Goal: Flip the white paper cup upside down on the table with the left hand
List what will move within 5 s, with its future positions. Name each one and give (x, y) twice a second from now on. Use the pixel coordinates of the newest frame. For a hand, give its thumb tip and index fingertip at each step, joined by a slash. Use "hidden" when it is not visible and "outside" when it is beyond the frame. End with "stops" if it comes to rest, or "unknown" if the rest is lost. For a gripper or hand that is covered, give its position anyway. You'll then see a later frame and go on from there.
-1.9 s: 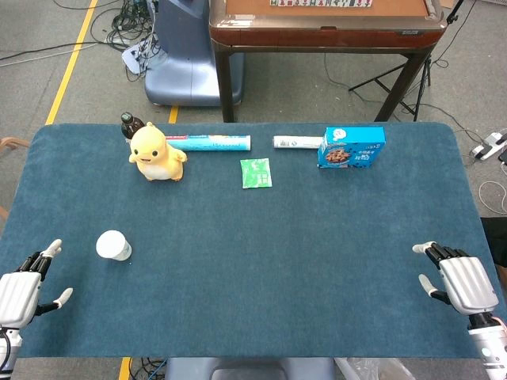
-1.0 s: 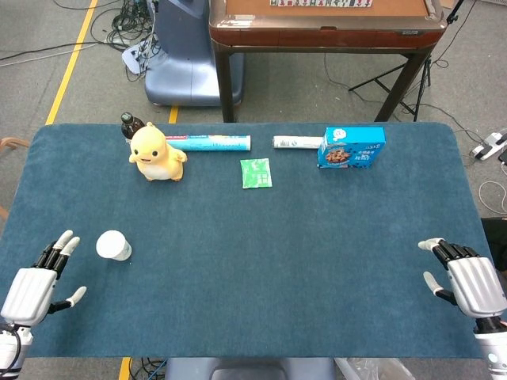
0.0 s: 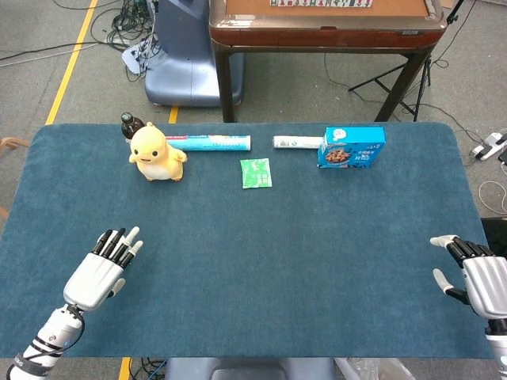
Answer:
white paper cup: (114, 245) (114, 245) (114, 245) (114, 245) (111, 244) (110, 244) (110, 243) (110, 243) (110, 244) (113, 247) (128, 255)
left robot hand: (124, 280)/(142, 242) (123, 274)/(145, 243) (121, 271)/(143, 242) (124, 268)/(143, 244) (117, 262)/(134, 239) (112, 259)/(127, 238) (111, 258)/(125, 238) (110, 258)/(123, 237) (110, 259)/(122, 237) (113, 261)/(123, 237) (122, 263)/(127, 240)

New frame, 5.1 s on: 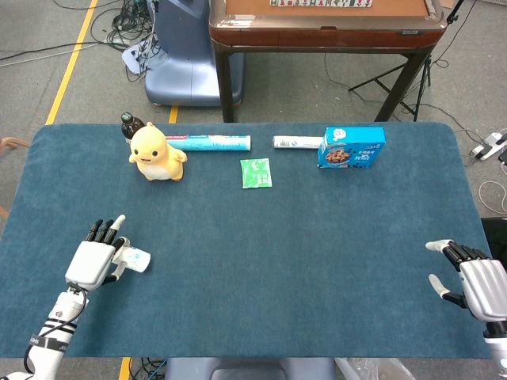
left robot hand: (124, 264)/(128, 241) (137, 260)/(139, 239) (138, 257)/(139, 234) (134, 260)/(135, 232) (132, 265)/(135, 233) (136, 276)/(141, 238) (138, 285)/(143, 240) (144, 282)/(147, 240) (144, 280)/(146, 241) stops

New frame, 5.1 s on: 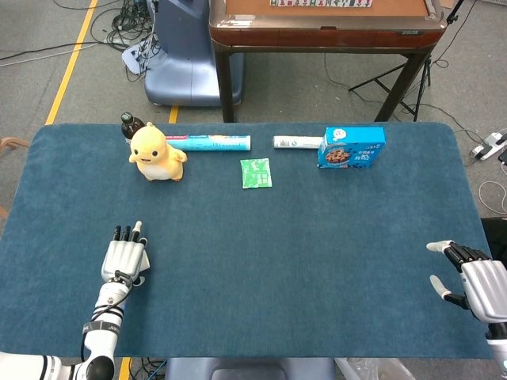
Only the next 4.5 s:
white paper cup: (131, 264) (132, 264) (137, 261) (147, 253) (147, 249) (141, 253) (140, 255) (144, 260) stops
left robot hand: (143, 278)/(146, 241) (142, 274)/(145, 243) (146, 270)/(148, 241) (155, 261)/(154, 235) (153, 254)/(150, 228) (146, 259)/(143, 232) (145, 261)/(142, 235) (144, 264)/(137, 231) (126, 270)/(118, 232) (98, 278)/(89, 239)

